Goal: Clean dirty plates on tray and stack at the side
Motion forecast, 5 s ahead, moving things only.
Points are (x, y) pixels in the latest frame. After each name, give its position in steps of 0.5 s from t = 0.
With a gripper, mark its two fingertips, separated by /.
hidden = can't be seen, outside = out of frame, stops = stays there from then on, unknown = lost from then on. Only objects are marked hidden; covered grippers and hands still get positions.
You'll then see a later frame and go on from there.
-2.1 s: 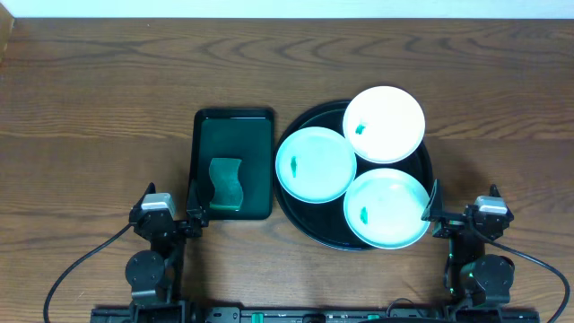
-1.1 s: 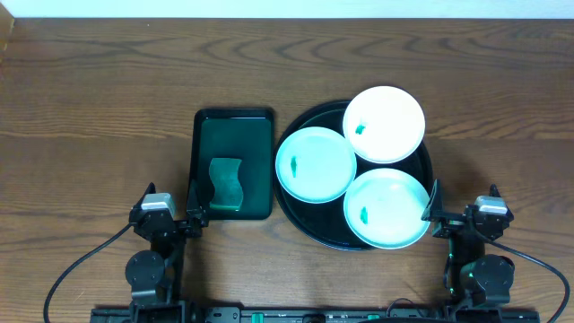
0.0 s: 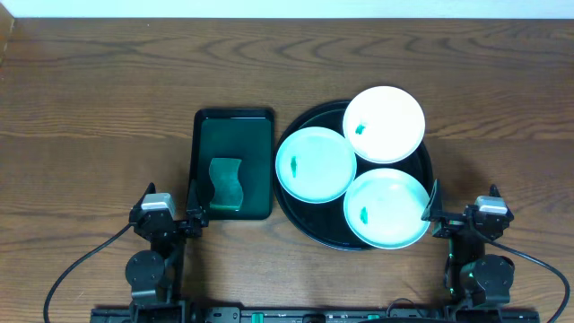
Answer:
robot's left gripper: (154, 185)/(192, 182) (154, 185)/(192, 182) (166, 182)/(202, 183) (146, 156)/(187, 148) (162, 158)/(193, 149) (181, 168)/(191, 165) (182, 170)/(195, 166) (182, 170)/(194, 166) (181, 168)/(195, 164) (209, 164)/(223, 161) (215, 171)/(229, 168)
robot's right gripper: (438, 180)/(489, 186) (433, 182)/(484, 185) (420, 187)/(468, 186) (426, 156)/(477, 155) (400, 151)/(435, 153) (365, 161)/(381, 160) (356, 158)/(368, 158) (354, 161)/(357, 161) stops

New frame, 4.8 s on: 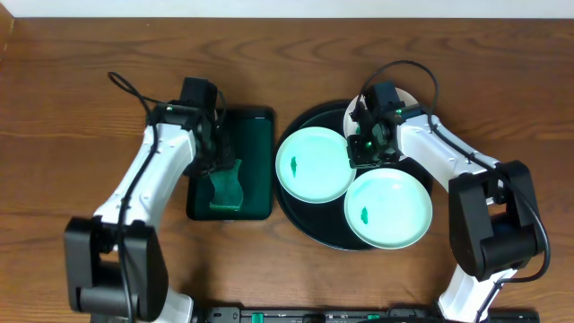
green sponge: (226, 184) (226, 184) (226, 184) (225, 175) (224, 160) (226, 161) (232, 175) (234, 175) (235, 175) (236, 175) (233, 160)
robot's left gripper: (212, 167)/(226, 164) (218, 174)/(232, 172) (219, 177)/(233, 174) (225, 180)/(227, 180) (218, 149)/(220, 148) (221, 153)/(223, 152) (222, 167)/(233, 165) (222, 170)/(237, 167) (229, 171)/(244, 169) (235, 172)/(237, 172) (231, 158)/(233, 158)

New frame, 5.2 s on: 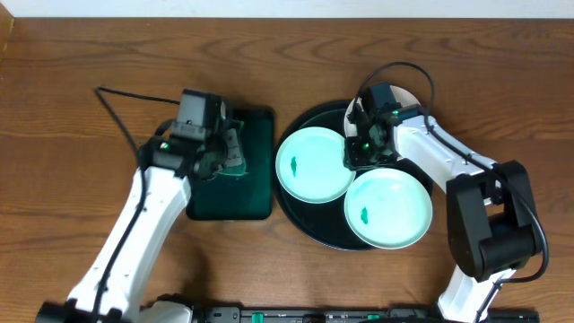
green sponge: (231, 150) (229, 152) (229, 152) (228, 152) (226, 154) (216, 153) (218, 152) (221, 152) (233, 150) (253, 147) (272, 145)
robot's left gripper: (226, 148)/(228, 147) (225, 151)/(227, 151) (225, 151)/(227, 151) (224, 151)/(226, 151) (221, 152)/(223, 151) (208, 156)/(210, 156) (214, 150)/(216, 149) (217, 150)/(219, 150) (217, 146)/(219, 146) (227, 145)/(229, 145) (252, 140)/(255, 139)

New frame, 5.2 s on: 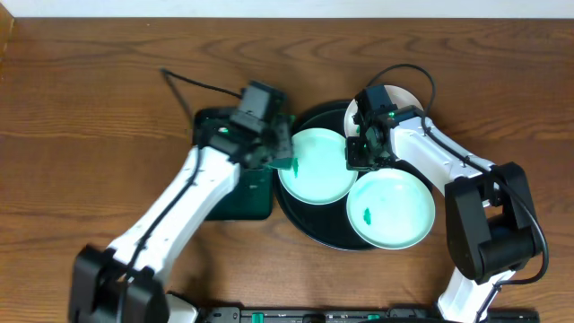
green sponge: (280, 144) (298, 159) (300, 165) (304, 166) (305, 164) (307, 161) (309, 167) (318, 165) (323, 159) (316, 163) (313, 170)
robot's left gripper: (278, 142)/(280, 141) (295, 154)/(297, 154) (297, 162)/(299, 162) (305, 163)/(307, 163) (332, 154)/(334, 154) (305, 156)/(307, 156) (307, 167)/(309, 166) (312, 167)/(314, 167) (321, 154)/(323, 154) (312, 157)/(314, 157) (308, 167)/(310, 167)

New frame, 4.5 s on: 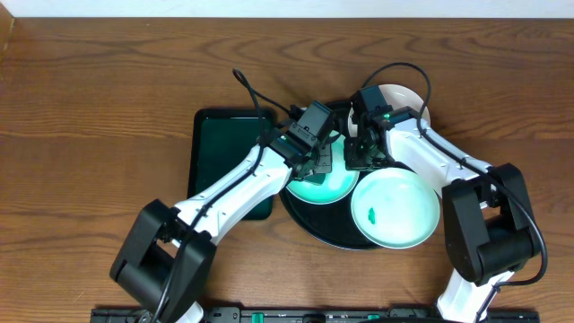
green sponge: (316, 163) (313, 170) (314, 170) (315, 170) (312, 171) (307, 171) (315, 176) (310, 167) (301, 155) (298, 148) (295, 142)
robot's left gripper: (312, 157)/(314, 157) (308, 167)/(310, 167) (311, 169)/(313, 169) (314, 170)/(316, 170) (319, 168)/(321, 168) (304, 165)/(306, 164) (321, 176)/(323, 176) (316, 164)/(318, 164) (296, 166)/(298, 166) (313, 171)/(315, 171) (292, 141)/(294, 141)

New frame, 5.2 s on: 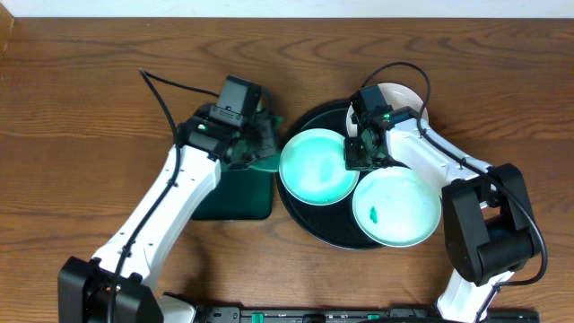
green sponge: (264, 144) (239, 158) (238, 169) stops
mint green plate: (319, 167) (319, 167) (319, 167) (319, 167) (319, 167) (319, 167) (319, 167) (319, 167) (314, 162) (300, 151) (285, 140)
robot's left gripper: (260, 144)/(262, 143) (237, 155)/(239, 154) (234, 167)/(240, 166) (192, 147)/(220, 138) (144, 141)/(175, 123) stops
robot's right gripper: (356, 163)/(356, 163) (356, 163)/(356, 163) (356, 163)/(356, 163) (356, 163)/(356, 163) (356, 163)/(356, 163) (354, 163)/(357, 163) (352, 163)/(356, 163) (355, 164)/(355, 164) (360, 160)/(360, 160) (368, 147)/(368, 147) (335, 133)/(335, 133)

